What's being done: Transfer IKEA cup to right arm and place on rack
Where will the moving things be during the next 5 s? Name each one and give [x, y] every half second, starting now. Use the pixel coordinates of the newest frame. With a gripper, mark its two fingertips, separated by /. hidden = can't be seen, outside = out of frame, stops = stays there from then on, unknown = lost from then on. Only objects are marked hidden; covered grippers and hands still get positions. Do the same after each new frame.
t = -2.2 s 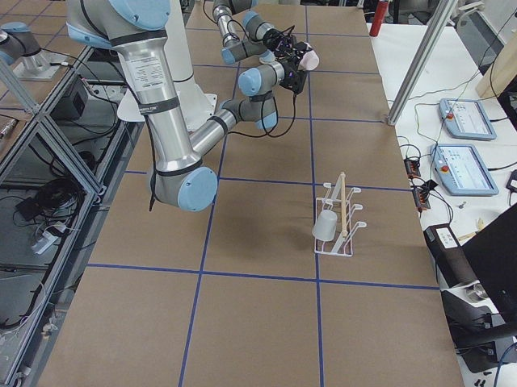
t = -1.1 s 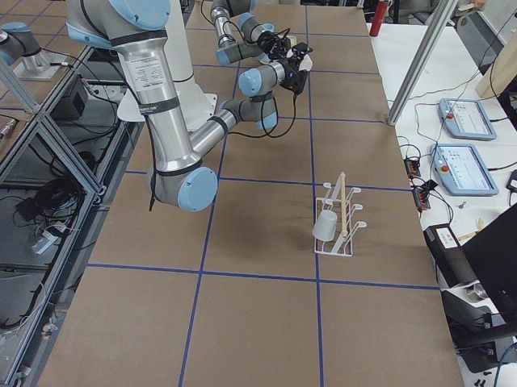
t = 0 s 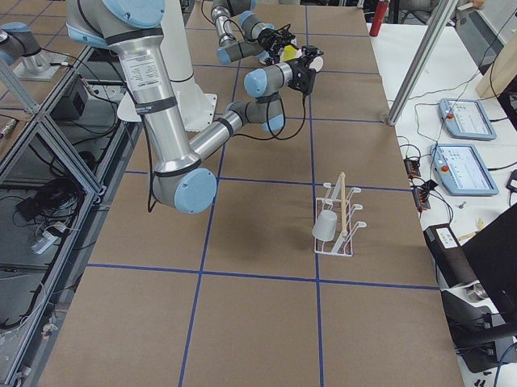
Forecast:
pink cup: [313, 65] [327, 103] [340, 141] [339, 161] [333, 176] [327, 190] stops
robot's right gripper: [321, 53]/[318, 69] [340, 77]/[337, 94] [351, 131]/[350, 148] [353, 165]/[353, 179] [345, 178]/[345, 193] [338, 187]/[337, 201] [338, 184]/[338, 197] [340, 179]/[340, 192] [339, 183]/[339, 196] [339, 185]/[339, 198] [339, 188]/[339, 201]

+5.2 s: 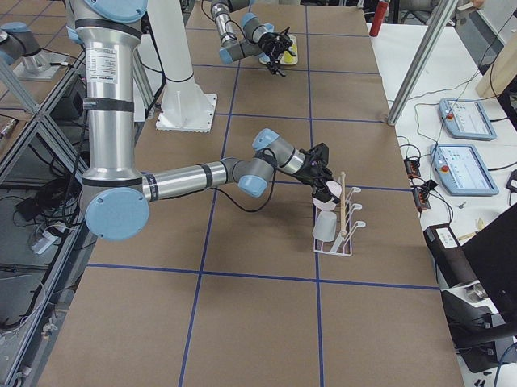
pink cup: [327, 195] [326, 197] [326, 199] [325, 201] [324, 204] [322, 207] [321, 211] stops
robot's left gripper: [285, 74]/[294, 56] [285, 75]/[294, 56] [284, 75]/[294, 57] [284, 75]/[294, 57] [284, 75]/[294, 57] [284, 75]/[294, 57] [284, 73]/[293, 55] [285, 55]/[294, 36] [297, 40]/[304, 26] [300, 25]/[303, 18] [291, 26]/[291, 24]
robot's right gripper: [339, 188]/[339, 201] [338, 186]/[338, 199] [337, 188]/[337, 201] [337, 193]/[337, 206] [338, 198]/[337, 211] [338, 195]/[336, 213] [338, 190]/[337, 208] [333, 170]/[333, 190] [322, 143]/[323, 163] [315, 113]/[313, 136] [309, 90]/[305, 113]

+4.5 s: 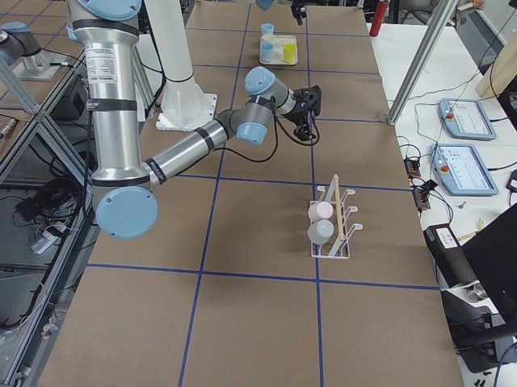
yellow cup: [289, 53] [289, 53] [289, 53] [289, 53] [289, 53] [289, 53] [289, 53] [290, 52] [293, 52] [303, 51] [314, 51]
robot's left gripper: [301, 25]/[304, 18] [291, 25]/[291, 24] [288, 33]/[287, 37] [290, 36]/[287, 42] [292, 38]/[288, 45] [294, 42]/[290, 48] [293, 44]/[290, 49] [292, 47]/[291, 49] [293, 43]/[293, 43] [305, 34]/[305, 34] [316, 42]/[316, 42]
robot's right gripper: [316, 114]/[314, 137] [309, 90]/[305, 114] [308, 83]/[302, 105] [310, 84]/[304, 107] [309, 84]/[304, 106] [309, 83]/[304, 106] [309, 84]/[304, 106] [309, 84]/[304, 107] [309, 83]/[304, 106] [308, 79]/[303, 102] [311, 75]/[305, 98]

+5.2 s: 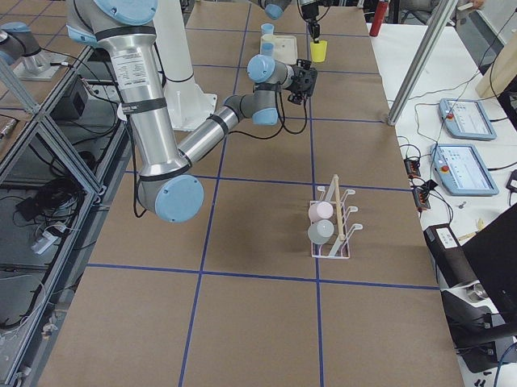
yellow cup: [318, 51] [324, 46] [327, 43] [324, 44] [320, 45] [318, 47] [315, 49] [313, 51] [310, 53] stops
robot's left gripper: [317, 47]/[317, 47] [322, 51]/[322, 50] [323, 44]/[323, 44] [320, 43]/[321, 43] [313, 52]/[313, 52] [312, 53]/[312, 53] [309, 55]/[309, 54] [305, 57]/[306, 56] [302, 58]/[302, 57] [298, 59]/[298, 58] [296, 59]/[297, 58]
robot's right gripper: [312, 73]/[306, 96] [310, 59]/[305, 82] [309, 44]/[303, 67] [312, 42]/[305, 64] stops

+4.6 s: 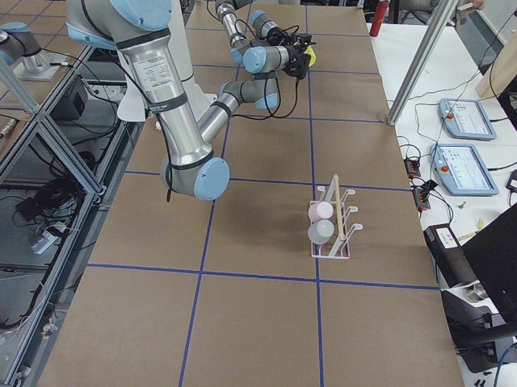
yellow cup: [306, 55] [310, 55] [314, 55] [319, 62] [325, 96] [331, 130] [333, 154] [328, 165] [323, 176] [321, 182] [319, 187]
robot's left gripper: [298, 59]/[298, 59] [294, 61]/[297, 56] [288, 65]/[300, 47] [288, 65]/[300, 45] [292, 66]/[302, 46] [299, 72]/[306, 56] stops
robot's right gripper: [314, 44]/[307, 66] [314, 46]/[309, 63] [315, 45]/[311, 61] [330, 50]/[325, 66] [348, 78]/[344, 95] [351, 122]/[350, 136] [343, 149]/[342, 161] [336, 162]/[335, 174] [335, 168]/[333, 180] [333, 176]/[331, 188] [327, 180]/[326, 191]

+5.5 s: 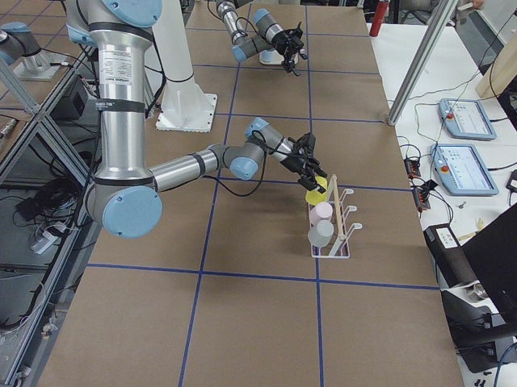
robot's left gripper: [299, 74]/[306, 59] [300, 73]/[306, 58] [306, 60]/[310, 49] [303, 34]/[301, 32] [294, 16]/[289, 19] [283, 14]/[277, 20] [277, 13]/[270, 20] [274, 16]/[267, 23] [271, 22]/[264, 28] [271, 26]/[267, 29] [271, 27]/[270, 27]
robot's right gripper: [325, 175]/[324, 190] [323, 157]/[322, 174] [313, 137]/[315, 154] [298, 109]/[299, 130] [295, 79]/[293, 101] [296, 74]/[292, 96] [295, 75]/[292, 97] [295, 76]/[292, 98] stops

